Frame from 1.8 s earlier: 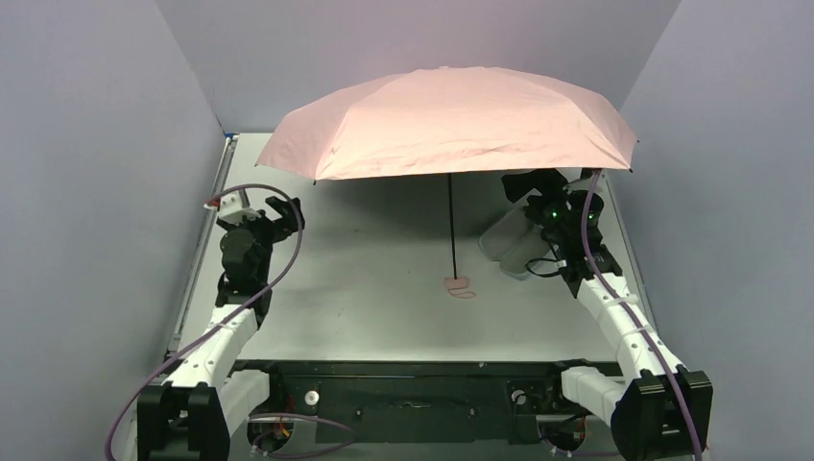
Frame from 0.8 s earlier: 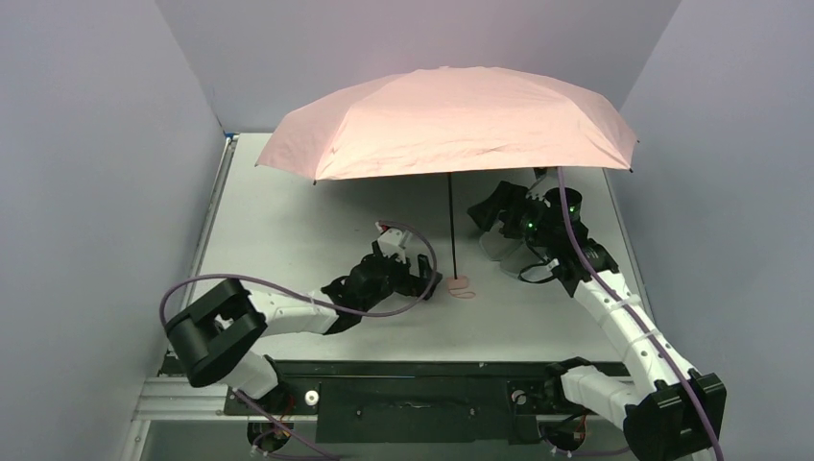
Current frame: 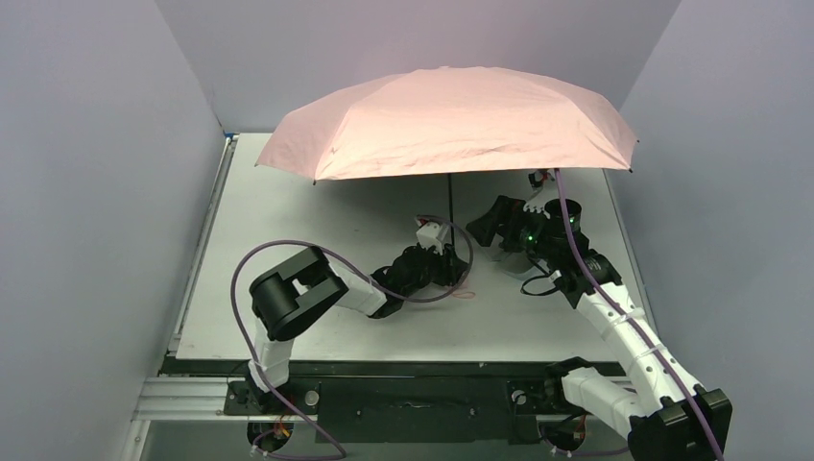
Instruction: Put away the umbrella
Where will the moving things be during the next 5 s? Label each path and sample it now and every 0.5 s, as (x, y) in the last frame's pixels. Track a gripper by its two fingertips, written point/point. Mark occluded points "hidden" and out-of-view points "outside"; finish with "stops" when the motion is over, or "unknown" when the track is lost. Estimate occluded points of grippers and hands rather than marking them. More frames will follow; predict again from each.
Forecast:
pink umbrella with black lining: (448, 138) (453, 127) (484, 151) (499, 166) (500, 169) (500, 167) (499, 163) (454, 156) (438, 150) (436, 147) (435, 143)
robot's left gripper: (457, 260)/(467, 263) (460, 273)/(460, 273) (464, 318)/(464, 318) (449, 333)/(450, 333) (441, 329)/(462, 344) (452, 329)/(454, 330) (467, 330)/(467, 330) (446, 339)/(446, 339) stops
robot's right gripper: (468, 226)/(493, 230) (465, 232)/(491, 239) (451, 220)/(472, 226) (454, 225)/(454, 225) (452, 230)/(452, 230) (453, 228)/(454, 228) (456, 216)/(457, 216) (439, 227)/(476, 227) (444, 232)/(469, 232) (446, 169)/(451, 176) (448, 132)/(439, 142)

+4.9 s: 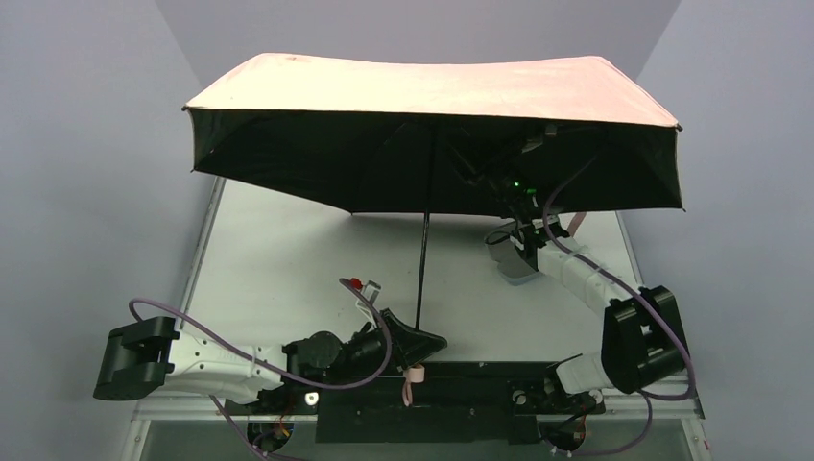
pink umbrella with black lining: (435, 144) (437, 136) (442, 135) (448, 137) (445, 138) (445, 148) (451, 153) (452, 154) (453, 156) (456, 156) (461, 156)
robot's right gripper: (448, 136)/(441, 146) (446, 122)/(436, 128) (442, 121)/(430, 127) (438, 116)/(429, 122) (436, 117)/(435, 118) (445, 114)/(426, 125) (445, 127)/(441, 131) (443, 130)/(433, 143) (438, 164)/(452, 177) (445, 137)/(466, 148) (446, 138)/(455, 143)

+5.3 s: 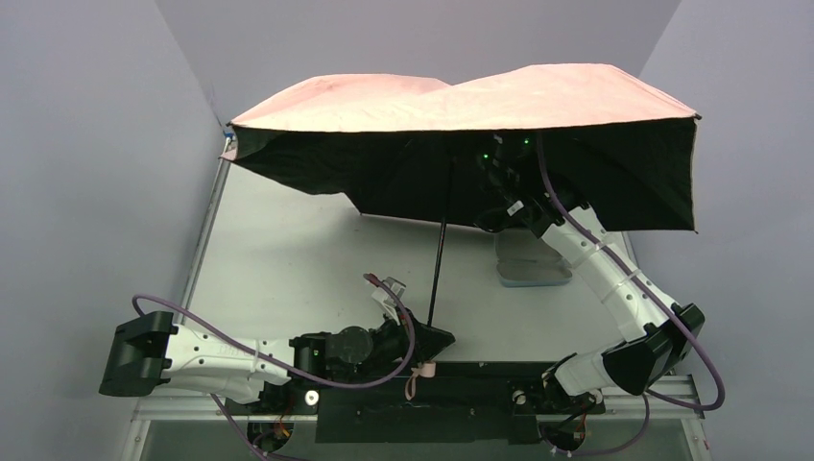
pink umbrella with black lining: (464, 155) (462, 176) (461, 200) (446, 216) (433, 225) (435, 211) (423, 198) (416, 195) stops
robot's left gripper: (454, 338)/(454, 338) (449, 340)/(449, 340) (441, 331)/(441, 331) (432, 298)/(432, 298) (424, 274)/(426, 275) (402, 268)/(425, 279) (404, 289)/(430, 306) (401, 284)/(422, 295) (409, 288)/(418, 293) (401, 283)/(411, 288) (396, 264)/(406, 268)
robot's right gripper: (448, 139)/(449, 140) (436, 162)/(440, 163) (441, 162)/(444, 163) (410, 220)/(414, 220) (393, 250)/(396, 250) (408, 248)/(412, 248) (403, 223)/(408, 224) (404, 240)/(408, 241) (403, 241)/(407, 242) (397, 240)/(401, 241) (387, 241)/(401, 245)

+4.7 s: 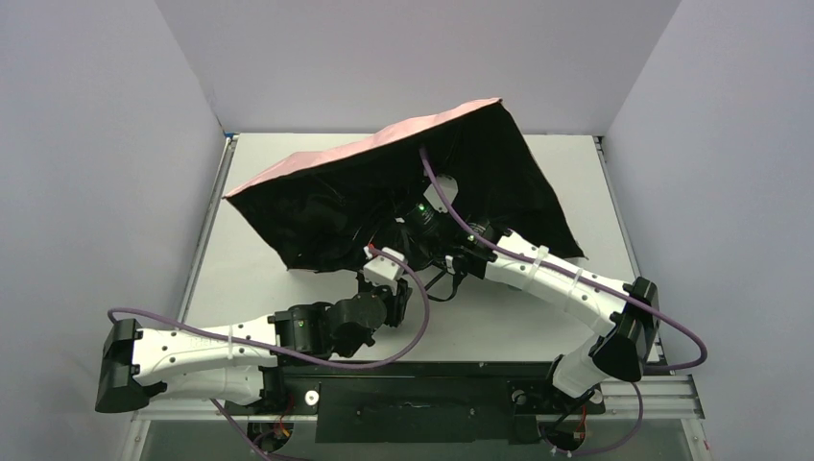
pink umbrella with black lining: (408, 197) (422, 197) (407, 218) (392, 238) (384, 249) (381, 254) (379, 257) (380, 268) (386, 283) (392, 286) (396, 283)
grey clamshell case: (541, 261) (541, 261) (544, 268) (547, 276) stops
robot's left gripper: (399, 280)/(408, 285) (390, 253)/(400, 256) (373, 265)/(381, 267) (359, 290)/(367, 290) (353, 308)/(359, 308) (353, 310)/(360, 310) (354, 310)/(361, 310) (358, 304)/(365, 304) (368, 303)/(375, 305) (379, 294)/(385, 296) (362, 277)/(385, 284)
robot's right gripper: (395, 239)/(399, 240) (375, 247)/(409, 253) (438, 206)/(471, 207) (517, 190)/(544, 203) (479, 178)/(495, 186) (400, 206)/(411, 209) (380, 222)/(380, 222) (391, 251)/(391, 251) (390, 259)/(390, 259) (419, 258)/(419, 258) (454, 258)/(476, 263)

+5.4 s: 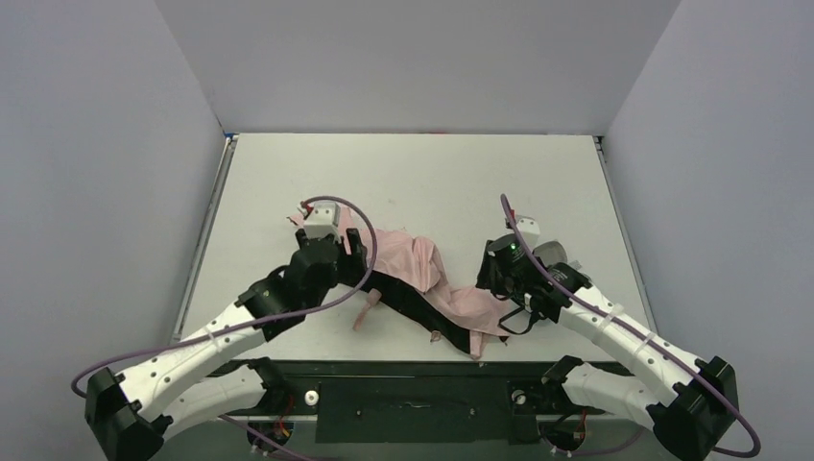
pink umbrella with black lining: (399, 280) (398, 280) (394, 278) (390, 277) (388, 277) (398, 279) (407, 284) (414, 289) stops
robot's left gripper: (338, 248)/(363, 248) (301, 214)/(316, 210) (308, 219)/(320, 215) (314, 221)/(324, 217) (350, 239)/(360, 236) (387, 251)/(396, 249) (390, 254)/(402, 254) (383, 240)/(403, 243) (361, 250)/(391, 256) (382, 331)/(402, 336) (402, 319)/(420, 320)
robot's right gripper: (480, 277)/(495, 280) (498, 325)/(498, 325) (483, 329)/(483, 329) (470, 323)/(470, 323) (446, 310)/(446, 310) (428, 297)/(428, 297) (435, 300)/(437, 300) (468, 283)/(483, 286) (478, 245)/(490, 248) (434, 239)/(441, 241) (436, 264)/(439, 264)

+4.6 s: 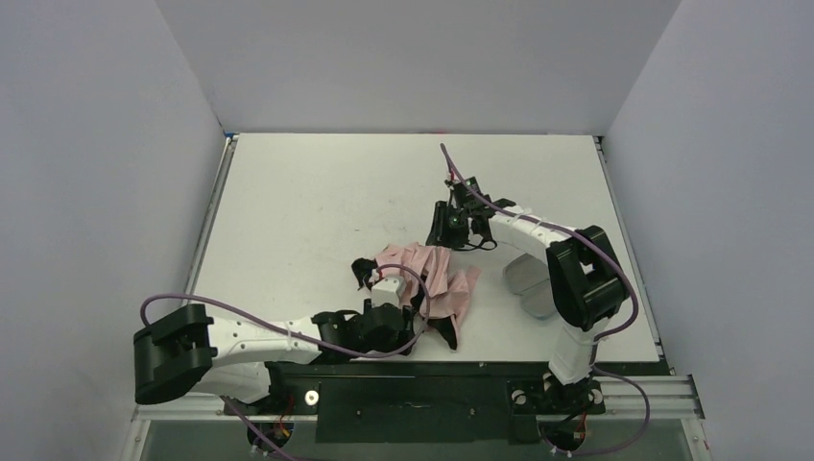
robot's left gripper: (395, 334)/(414, 338) (392, 310)/(409, 309) (368, 307)/(389, 311) (403, 299)/(429, 320) (458, 311)/(480, 336) (465, 318)/(480, 332) (461, 317)/(471, 324) (468, 319)/(468, 319) (471, 338)/(471, 338) (470, 328)/(470, 328) (445, 308)/(445, 308)
robot's right gripper: (428, 243)/(434, 245) (442, 270)/(444, 271) (451, 257)/(466, 262) (482, 241)/(511, 251) (522, 243)/(551, 257) (537, 243)/(567, 260) (535, 244)/(565, 260) (535, 244)/(565, 261) (537, 244)/(567, 259) (516, 248)/(546, 259) (490, 252)/(515, 255)

